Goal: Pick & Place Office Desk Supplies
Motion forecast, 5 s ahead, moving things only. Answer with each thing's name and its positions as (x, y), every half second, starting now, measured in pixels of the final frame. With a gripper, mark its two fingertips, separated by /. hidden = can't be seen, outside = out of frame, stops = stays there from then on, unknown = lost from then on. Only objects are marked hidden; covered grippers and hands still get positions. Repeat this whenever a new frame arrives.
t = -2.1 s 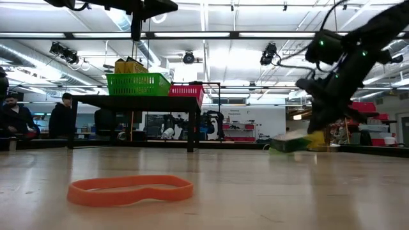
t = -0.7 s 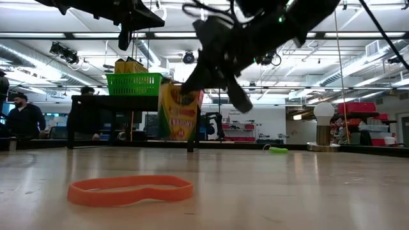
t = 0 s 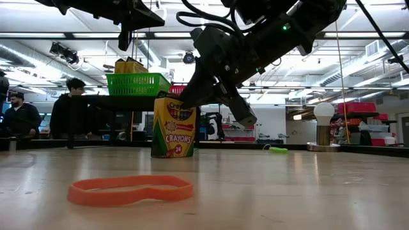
yellow and green crayon box: (174, 126) (174, 126) (174, 126) (174, 126) (172, 127) (171, 127) (171, 126) (172, 126) (172, 125) (172, 127) (184, 66)
robot's left gripper: (165, 24)/(165, 23) (168, 17)/(168, 17) (176, 24)/(176, 24) (179, 45)/(183, 41) (177, 88)/(195, 81) (171, 104)/(190, 101) (169, 105)/(188, 102) (171, 100)/(190, 96) (163, 97)/(183, 93) (161, 113)/(172, 111) (180, 64)/(187, 60)
robot's right gripper: (182, 107)/(179, 100) (197, 73)/(194, 63) (264, 79)/(264, 79) (292, 77)/(292, 77) (294, 72)/(294, 72) (294, 71)/(293, 71) stops

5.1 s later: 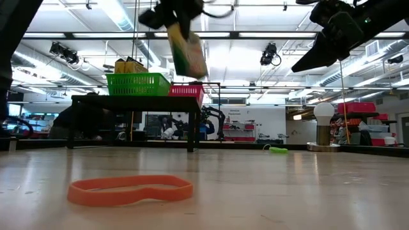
yellow and green crayon box: (187, 51) (175, 43) (158, 52) (144, 63) (144, 70) (144, 72) (145, 74) stops
robot's left gripper: (179, 46)/(186, 43) (168, 36)/(174, 34) (153, 40)/(158, 38) (139, 53)/(144, 52) (138, 60)/(145, 58) (139, 64)/(146, 63) (140, 65)/(147, 64) (140, 65)/(147, 64) (139, 62)/(152, 60) (170, 39)/(174, 37) (195, 52)/(195, 52)
robot's right gripper: (292, 70)/(292, 70) (291, 68)/(291, 68) (291, 68)/(291, 68) (287, 62)/(287, 62) (287, 62)/(287, 62) (287, 62)/(287, 62) (288, 64)/(288, 64) (288, 64)/(288, 64) (288, 64)/(288, 64) (288, 63)/(288, 63) (299, 67)/(299, 68)

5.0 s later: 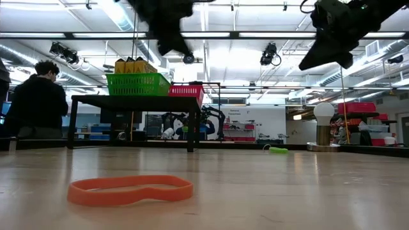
orange rubber band: (130, 190) (130, 190) (130, 190) (130, 190) (130, 190) (130, 191) (139, 178) (208, 19) (207, 40) hidden hidden
robot's left gripper: (195, 52)/(195, 52) (148, 95)/(147, 94) (103, 83)/(101, 77) (78, 103)/(68, 88) (102, 153)/(103, 147) (92, 181)/(97, 180) (111, 164)/(112, 164) (193, 18)/(193, 17) (200, 35)/(200, 35) (177, 72)/(177, 72) (171, 79)/(175, 78)
robot's right gripper: (299, 67)/(299, 68) (299, 76)/(300, 76) (303, 94)/(303, 94) (303, 93)/(303, 93) (302, 92)/(302, 93) (301, 91)/(301, 91) (298, 88)/(298, 88) (298, 88)/(298, 88) (295, 86)/(295, 86) (287, 84)/(287, 85) (282, 85)/(283, 86)

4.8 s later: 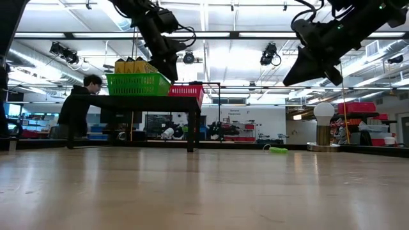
green coil keychain: (277, 149) (277, 149) (277, 149) (277, 149) (279, 149) (234, 85) (220, 53) (217, 50) (210, 46) hidden hidden
robot's left gripper: (174, 81)/(176, 80) (180, 60)/(182, 58) (201, 40)/(201, 39) (195, 42)/(195, 41) (190, 43)/(190, 43) (192, 41)/(192, 40) (192, 52)/(194, 42) (210, 56)/(215, 42) (211, 48)/(211, 47) (171, 47)/(172, 46) (140, 79)/(141, 79)
robot's right gripper: (283, 84)/(284, 84) (287, 98)/(287, 99) (291, 132)/(294, 133) (279, 145)/(286, 147) (283, 151)/(286, 152) (241, 93)/(241, 93) (222, 46)/(222, 46) (220, 48)/(220, 49) (219, 43)/(220, 43) (219, 42)/(225, 44) (220, 44)/(221, 44)

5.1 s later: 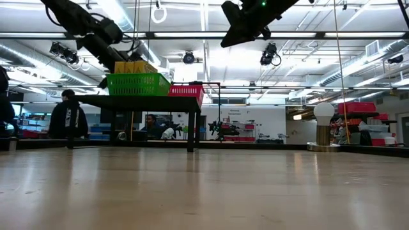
robot's left gripper: (140, 84)/(141, 83) (136, 89)/(142, 84) (145, 42)/(147, 41) (162, 18)/(162, 17) (164, 15)/(164, 14) (165, 16)/(165, 16) (165, 17)/(164, 17) (161, 19)/(160, 18) (153, 26)/(153, 26) (140, 13)/(140, 13) (138, 23)/(138, 22)
robot's right gripper: (221, 44)/(221, 45) (222, 47)/(223, 47) (239, 73)/(239, 73) (299, 113)/(299, 113) outside outside outside outside (317, 87)/(332, 97) (204, 26)/(211, 34) (168, 37)/(175, 43)

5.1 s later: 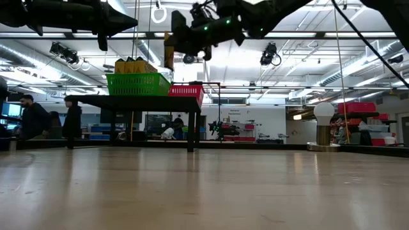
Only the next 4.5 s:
yellow and green crayon box: (169, 51) (163, 60) (159, 66) (159, 71) (159, 76) (158, 78) stops
robot's right gripper: (164, 40)/(171, 46) (155, 50)/(161, 55) (153, 57)/(160, 62) (154, 62)/(160, 66) (154, 64)/(163, 70) (166, 47)/(175, 54) (190, 42)/(192, 45) (237, 56)/(238, 57) (284, 59)/(284, 59) (312, 68)/(312, 68)

